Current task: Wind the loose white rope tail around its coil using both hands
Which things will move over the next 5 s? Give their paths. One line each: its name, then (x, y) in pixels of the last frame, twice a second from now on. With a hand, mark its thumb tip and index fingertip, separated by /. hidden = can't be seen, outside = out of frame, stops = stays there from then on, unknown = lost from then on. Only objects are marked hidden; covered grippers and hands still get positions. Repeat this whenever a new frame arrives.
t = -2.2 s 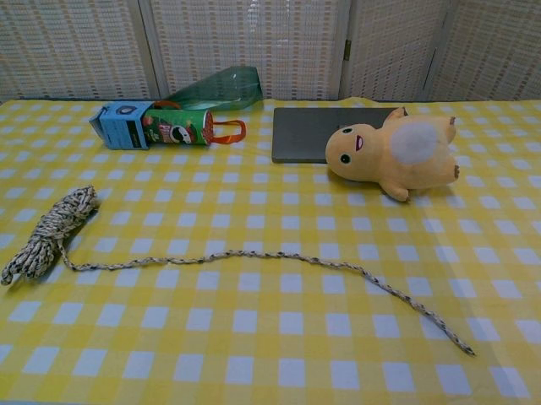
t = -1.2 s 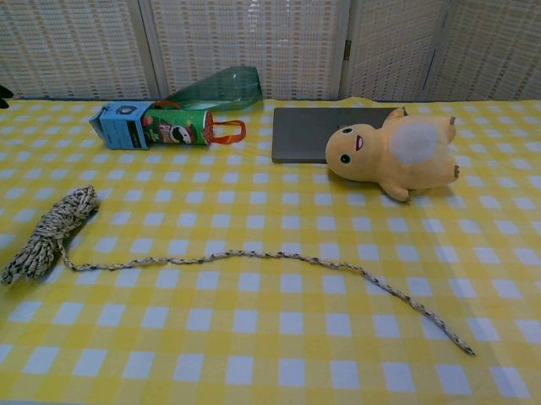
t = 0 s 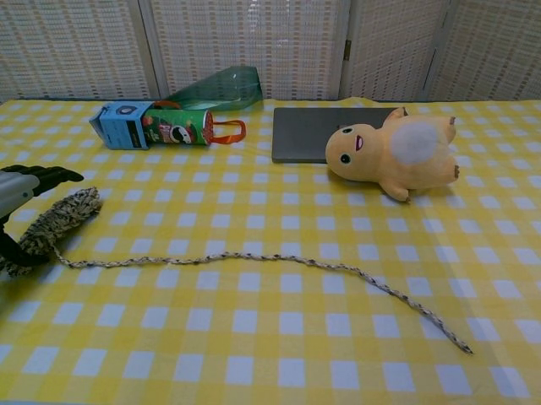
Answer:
speckled white rope coil with tail: (144, 253) (134, 248) (136, 248) (138, 244) (143, 235) (148, 238) (148, 246) (146, 248) (143, 246) stops
left robot hand: (49, 259)/(84, 179) (30, 249)/(58, 189) (44, 240)/(53, 212) (54, 230)/(61, 202) (74, 215)/(82, 185) (84, 222)/(92, 191) (83, 234)/(92, 203) (80, 238)/(89, 207) (79, 240)/(88, 209) stops
right robot hand: outside outside outside outside outside (436, 255)/(410, 214) (392, 297)/(367, 242) (384, 302)/(357, 233) (387, 290)/(367, 242) (388, 289)/(378, 261) (388, 289)/(386, 274)

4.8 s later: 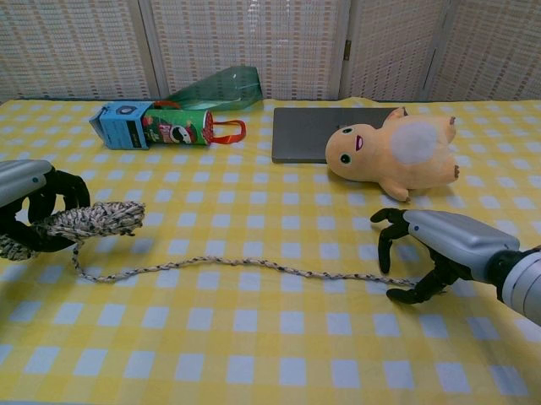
speckled white rope coil with tail: (140, 246) (141, 245) (139, 242) (151, 209) (209, 171) (253, 156) (269, 118) (207, 56) (166, 46) (149, 58) (155, 70)
left robot hand: (75, 241)/(85, 211) (77, 241)/(86, 211) (75, 240)/(85, 208) (102, 202)/(110, 170) (192, 185)/(202, 149) (246, 173)/(252, 132) (268, 127)/(263, 84) (209, 52)/(198, 16) (153, 28)/(141, 1) (129, 29)/(120, 0) (143, 56)/(133, 19)
right robot hand: (387, 293)/(385, 273) (390, 283)/(388, 276) (391, 273)/(389, 269) (385, 214)/(381, 210) (289, 35)/(287, 30) (258, 10)/(255, 8) (299, 7)/(295, 4) (377, 67)/(375, 63) (389, 147)/(387, 143) (371, 215)/(368, 212) (281, 161)/(277, 158)

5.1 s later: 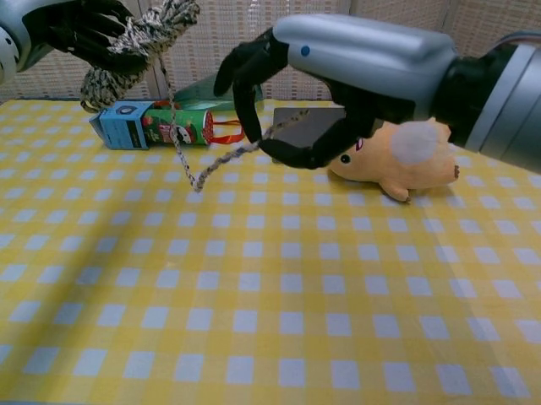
speckled white rope coil with tail: (156, 73) (181, 83) (199, 100) (201, 83) (167, 33) (145, 25) (137, 33) (138, 50) (159, 74) (185, 86) (211, 96)
left robot hand: (147, 62)/(136, 24) (178, 95)/(172, 53) (190, 118)/(194, 75) (194, 98)/(193, 54) (162, 38)/(154, 6) (141, 4)/(132, 0) (133, 13)/(126, 0) (128, 46)/(122, 9) (155, 84)/(147, 48) (182, 100)/(176, 63) (208, 116)/(205, 78)
right robot hand: (260, 144)/(255, 141) (209, 3)/(205, 0) (240, 0)/(237, 0) (282, 11)/(279, 10) (320, 73)/(319, 68) (336, 148)/(335, 144) (315, 181)/(312, 177) (286, 150)/(282, 146) (230, 38)/(226, 32) (218, 11)/(214, 8) (212, 0)/(209, 0)

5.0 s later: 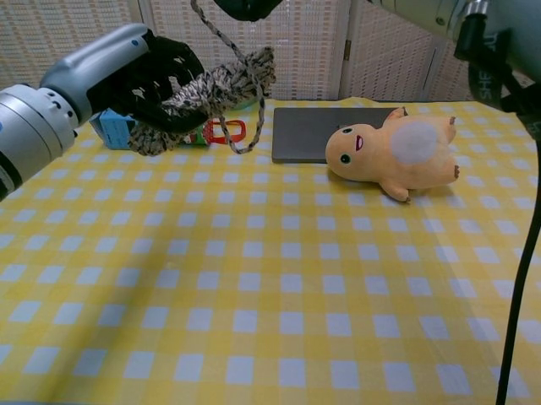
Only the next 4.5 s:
speckled white rope coil with tail: (211, 96) (223, 76) (221, 62) (210, 40) (206, 36) (198, 25) (188, 19) (172, 17) (149, 12) (123, 10)
left robot hand: (208, 116)/(205, 78) (223, 97)/(216, 57) (220, 78)/(212, 37) (217, 51)/(205, 11) (223, 39)/(206, 2) (217, 19)/(200, 0) (208, 10)/(192, 0) (191, 12)/(177, 0) (166, 13)/(154, 0) (141, 12)/(130, 0)
right robot hand: (212, 0)/(209, 0) (252, 0)/(249, 0) (273, 0)/(270, 0) (285, 0)/(282, 0) (276, 37)/(273, 32) (267, 76)/(264, 72) (263, 104)/(261, 99) (296, 111)/(286, 80) (376, 101)/(345, 3) outside

